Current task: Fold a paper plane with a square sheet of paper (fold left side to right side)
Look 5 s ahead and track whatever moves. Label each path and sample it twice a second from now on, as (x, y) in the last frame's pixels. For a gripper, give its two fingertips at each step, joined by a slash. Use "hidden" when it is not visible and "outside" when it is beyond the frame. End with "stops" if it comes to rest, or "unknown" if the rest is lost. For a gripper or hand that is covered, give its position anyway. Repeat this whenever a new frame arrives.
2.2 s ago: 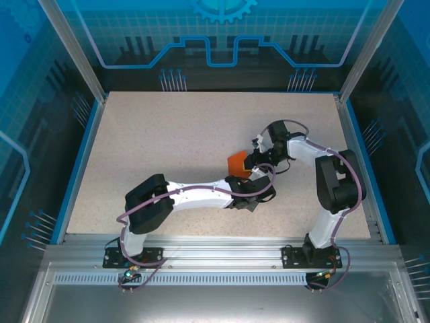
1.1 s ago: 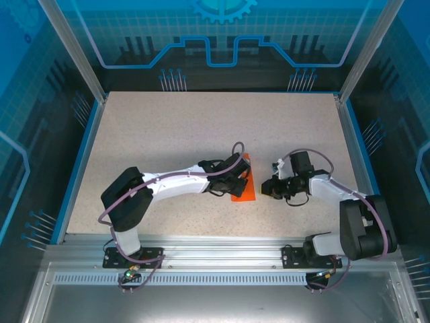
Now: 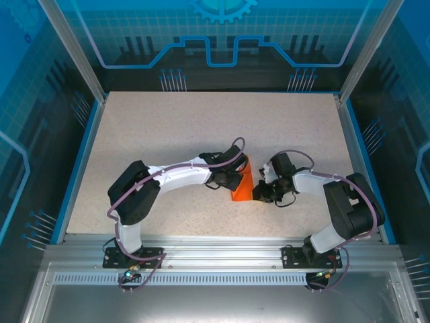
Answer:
robot's left gripper: (232, 181)/(232, 182) (231, 183)/(231, 183) (230, 183)/(231, 184) (231, 183)/(231, 184) (231, 184)/(231, 184) (231, 184)/(231, 184) (231, 184)/(231, 184) (231, 184)/(231, 184) (230, 184)/(232, 185) (228, 174)/(238, 179) (237, 191)/(245, 194)
robot's right gripper: (253, 198)/(254, 199) (253, 199)/(254, 199) (253, 199)/(254, 199) (253, 199)/(254, 199) (252, 199)/(254, 199) (249, 187)/(250, 187) (242, 176)/(243, 177) (243, 179)/(244, 180) stops

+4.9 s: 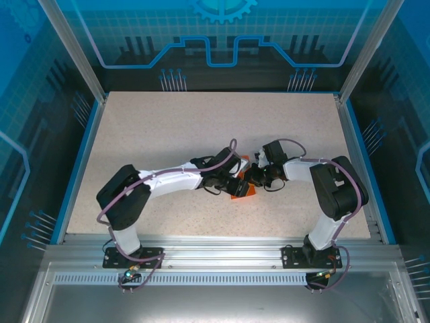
robot's left gripper: (237, 187)/(245, 191) (236, 194)/(244, 197) (233, 201)/(240, 203) (225, 210)/(232, 213) (234, 191)/(241, 193) (235, 198)/(241, 199) (234, 198)/(239, 199) stops
robot's right gripper: (244, 181)/(245, 181) (244, 181)/(245, 181) (244, 181)/(245, 182) (243, 182)/(244, 183) (243, 182)/(244, 183) (244, 183)/(245, 183) (241, 184)/(241, 184) (240, 191)/(240, 191) (241, 190)/(241, 190) (248, 182)/(248, 182) (248, 181)/(248, 181)

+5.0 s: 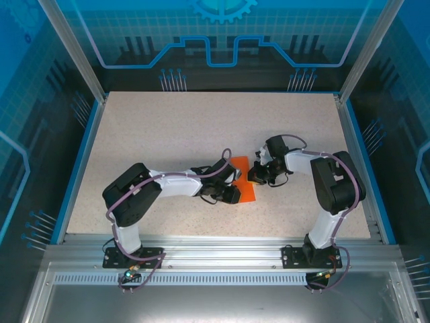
orange folded paper: (240, 180) (240, 179) (241, 178) (241, 178) (241, 177) (241, 176) (240, 176) (241, 174) (255, 111) (247, 110) (245, 114)
robot's left gripper: (233, 198)/(237, 200) (242, 189)/(246, 190) (241, 193)/(244, 194) (232, 200)/(235, 201) (226, 205)/(230, 205) (221, 185)/(233, 186) (220, 179)/(232, 179) (215, 170)/(229, 170) (215, 136)/(233, 139) (235, 129)/(242, 135) (241, 132)/(242, 133)
robot's right gripper: (248, 181)/(248, 181) (249, 179)/(249, 179) (249, 179)/(249, 179) (248, 179)/(249, 179) (247, 178)/(248, 178) (253, 161)/(262, 164) (241, 175)/(249, 178) (239, 174)/(239, 174) (256, 120)/(256, 120) (250, 121)/(250, 121) (248, 124)/(248, 124)

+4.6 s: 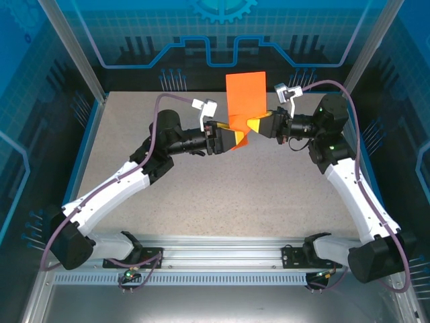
orange folded paper: (246, 110) (245, 115) (239, 132) (227, 161) (227, 173) (228, 176) stops
robot's left gripper: (238, 130)/(243, 134) (241, 133)/(241, 133) (233, 151)/(235, 151) (217, 172)/(218, 172) (224, 188)/(224, 188) (230, 179)/(243, 184) (205, 163)/(224, 161) (210, 170)/(224, 165) (213, 175)/(226, 170) (218, 175)/(226, 171) (219, 177)/(221, 176)
robot's right gripper: (249, 122)/(249, 122) (248, 125)/(248, 124) (269, 131)/(284, 130) (298, 162)/(319, 172) (296, 164)/(316, 175) (288, 168)/(307, 178) (249, 159)/(264, 164) (232, 155)/(244, 159) (231, 158)/(243, 162) (231, 158)/(243, 162) (231, 156)/(244, 158)

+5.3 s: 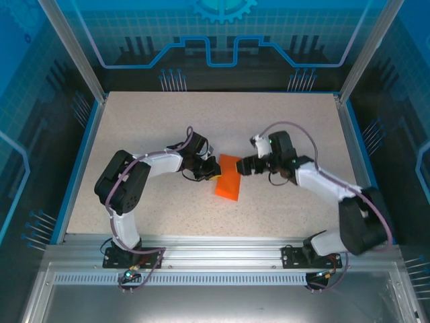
robot's left gripper: (219, 176)/(220, 175) (220, 175)/(221, 175) (220, 177)/(221, 176) (220, 178)/(221, 177) (210, 178)/(220, 174) (226, 158)/(231, 156) (229, 169)/(233, 168) stops
robot's right gripper: (237, 165)/(251, 161) (228, 208)/(240, 191) (216, 201)/(224, 186) (219, 190)/(219, 190) (221, 195)/(221, 195) (223, 196)/(223, 196) (223, 195)/(223, 195) (233, 187)/(233, 187) (238, 181)/(238, 181) stops

